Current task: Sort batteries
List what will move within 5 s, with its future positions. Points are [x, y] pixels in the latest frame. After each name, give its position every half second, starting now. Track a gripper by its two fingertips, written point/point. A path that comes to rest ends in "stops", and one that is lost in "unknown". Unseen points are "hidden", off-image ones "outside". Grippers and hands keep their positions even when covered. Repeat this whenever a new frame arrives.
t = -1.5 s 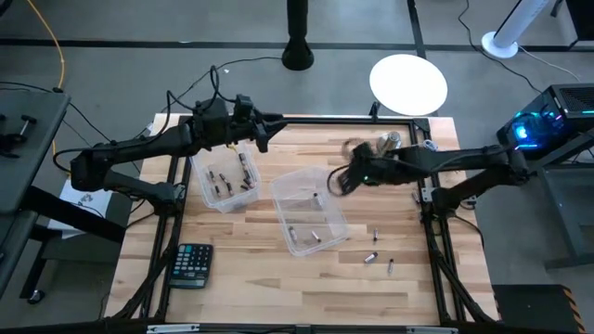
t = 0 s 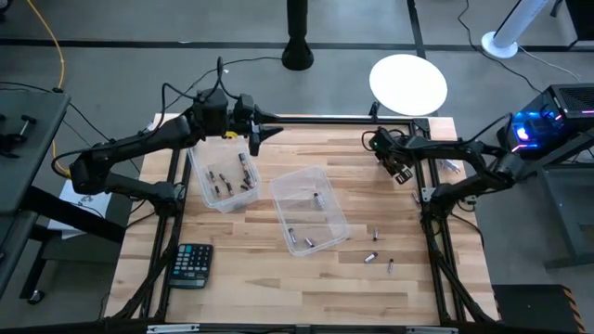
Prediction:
slim silver battery: hidden hidden hidden [321, 205] [306, 234] stops
robot's left gripper: [280, 120]/[283, 128] [279, 122]/[282, 130] [281, 115]/[284, 122] [292, 113]/[295, 118] [294, 115]/[296, 121] stops
robot's right gripper: [381, 160]/[386, 167] [384, 169]/[385, 169] [344, 164]/[345, 164] [320, 207]/[322, 206] [362, 211]/[372, 205] [374, 234]/[385, 235] [374, 234]/[385, 235] [382, 211]/[382, 211] [375, 208]/[378, 207] [372, 227]/[383, 225] [384, 224]/[385, 224]

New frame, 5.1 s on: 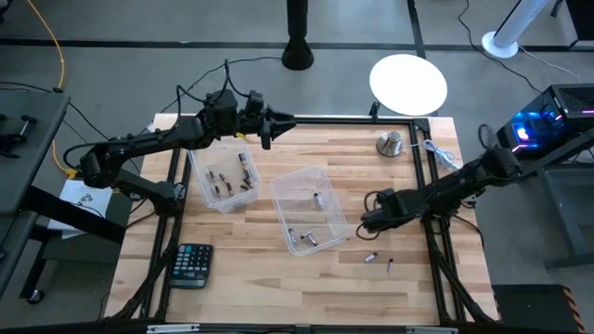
thick silver battery: [370, 258] [370, 258] [370, 258] hidden hidden hidden hidden [306, 213] [307, 209] [308, 205] [309, 203]
robot's left gripper: [294, 118]/[296, 124] [293, 117]/[296, 123] [294, 119]/[296, 125] [287, 181]/[286, 190] [288, 174]/[289, 183] [290, 170]/[292, 180] [274, 121]/[277, 132] [269, 120]/[271, 130] stops
robot's right gripper: [390, 220]/[390, 220] [326, 201]/[326, 201] [324, 208]/[331, 198] [380, 273]/[387, 262] [380, 262]/[376, 249] [377, 259]/[377, 257] [388, 225]/[389, 224] [320, 209]/[322, 206] [335, 216]/[339, 207] [385, 268]/[396, 266] [389, 266]/[399, 266]

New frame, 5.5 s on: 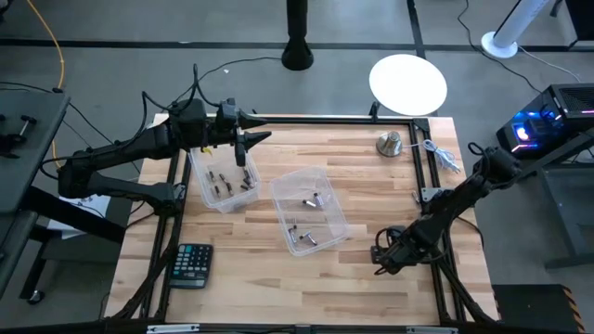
slim silver battery: hidden hidden [328, 191] hidden [294, 216] stops
silver battery: [415, 199] [415, 199] hidden [415, 199] [415, 199] [415, 199] [415, 199] [414, 201] [413, 205] [412, 208] [413, 212]
robot's left gripper: [268, 123]/[271, 133] [268, 118]/[271, 129] [266, 112]/[269, 121] stops
robot's right gripper: [388, 265]/[397, 265] [388, 249]/[388, 249] [328, 192]/[328, 192] [307, 202]/[308, 202] [308, 201]/[313, 195] [370, 188]/[377, 182] [407, 196]/[415, 194] [409, 191]/[418, 190] [399, 197]/[408, 196] [397, 189]/[405, 187] [401, 214]/[408, 209]

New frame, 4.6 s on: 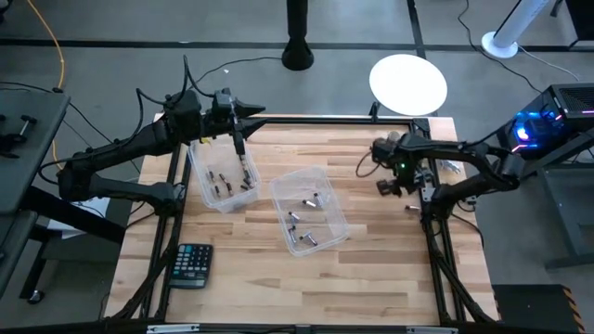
silver battery: [412, 209] [413, 213] [413, 218] hidden hidden hidden [308, 225] stops
robot's left gripper: [265, 110]/[268, 119] [265, 110]/[268, 119] [265, 110]/[268, 119] [265, 111]/[268, 119] [265, 105]/[268, 113] [265, 105]/[268, 113] [265, 108]/[268, 116] [265, 108]/[268, 117] [263, 100]/[267, 110] [261, 96]/[266, 106] [261, 94]/[265, 105]
robot's right gripper: [400, 197]/[408, 195] [402, 216]/[408, 211] [404, 223]/[410, 217] [411, 227]/[413, 224] [360, 198]/[361, 197] [312, 202]/[314, 200] [338, 206]/[344, 197] [409, 238]/[415, 232] [415, 229]/[415, 229] [415, 223]/[415, 223] [423, 226]/[423, 226]

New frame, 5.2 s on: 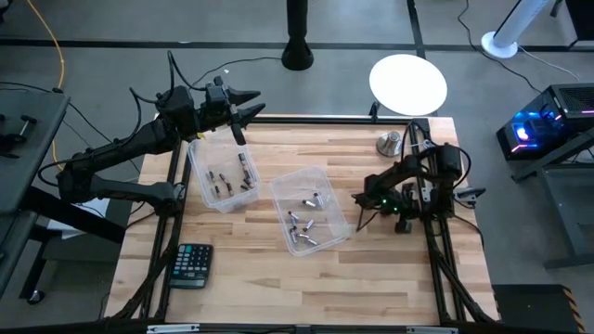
clear plastic bin of silver batteries: [309, 211] [309, 211] [309, 211] [309, 211] [309, 211] [309, 211] [309, 211] [309, 211] [309, 211] [323, 212] [315, 220]
slim silver battery: [294, 216] [294, 216] [294, 216] [294, 216] [294, 216] [294, 216] [294, 216] [294, 216] [294, 216] [299, 214] [313, 212]
silver battery: [308, 225] [308, 225] [308, 225] [308, 225] [308, 225] [308, 225] [308, 225] [308, 225] [308, 225] [307, 226] [327, 236]
robot's right gripper: [421, 218]/[421, 218] [415, 213]/[415, 213] [421, 215]/[421, 215] [419, 209]/[419, 209] [424, 210]/[424, 210] [408, 211]/[408, 211] [390, 210]/[390, 210] [363, 212]/[363, 211] [362, 216]/[370, 215] [381, 213]/[382, 213] [360, 191]/[360, 191]

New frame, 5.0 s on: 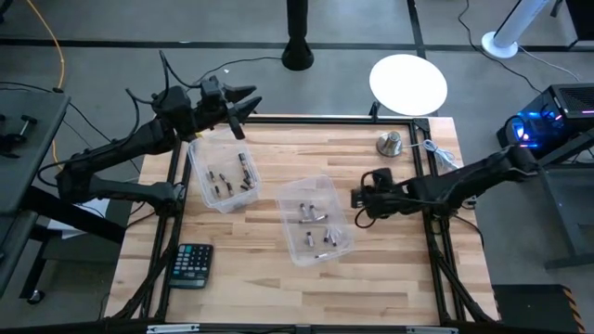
clear plastic bin of dark batteries: [225, 172] [225, 172] [225, 172] [228, 178] [236, 192] [241, 202] [242, 203] [242, 203] [247, 203] [256, 199] [261, 198]
slim silver battery: [305, 221] [305, 225] [305, 224] [304, 224] [304, 224] [304, 224] [304, 224] [304, 224] [304, 222] [312, 217] [319, 207]
thick silver battery: [303, 211] [289, 215] [289, 216] [289, 216] [289, 216] [289, 216] [289, 216] [289, 216] [289, 213] [296, 207] [304, 204]
slim silver battery: [313, 212] [298, 215] [295, 216] [295, 217] [300, 215] [305, 214] [309, 213] [307, 213] [306, 212] [315, 215] [324, 214]
slim grey battery: hidden [318, 212] [319, 212] [319, 212] [319, 212] [319, 212] [319, 212] [319, 212] [320, 212] [329, 209] [335, 207]
slim silver battery: [310, 239] [310, 239] [310, 239] [310, 239] [310, 239] [310, 239] [310, 239] [310, 239] [309, 238] [322, 236] [334, 236]
robot's left gripper: [256, 89]/[262, 97] [253, 107]/[256, 116] [245, 127]/[249, 135] [230, 182]/[230, 182] [261, 207]/[261, 207] [262, 234]/[262, 234] [229, 191]/[229, 191] [196, 194]/[196, 194] [213, 204]/[213, 204] [226, 206]/[226, 206] [227, 207]/[227, 207]
robot's right gripper: [360, 191]/[360, 191] [320, 202]/[320, 201] [314, 201]/[316, 192] [350, 162]/[351, 160] [369, 168]/[369, 168] [377, 166]/[377, 166] [380, 167]/[380, 167] [365, 201]/[365, 201] [344, 211]/[344, 211] [339, 213]/[339, 213] [355, 200]/[355, 200]

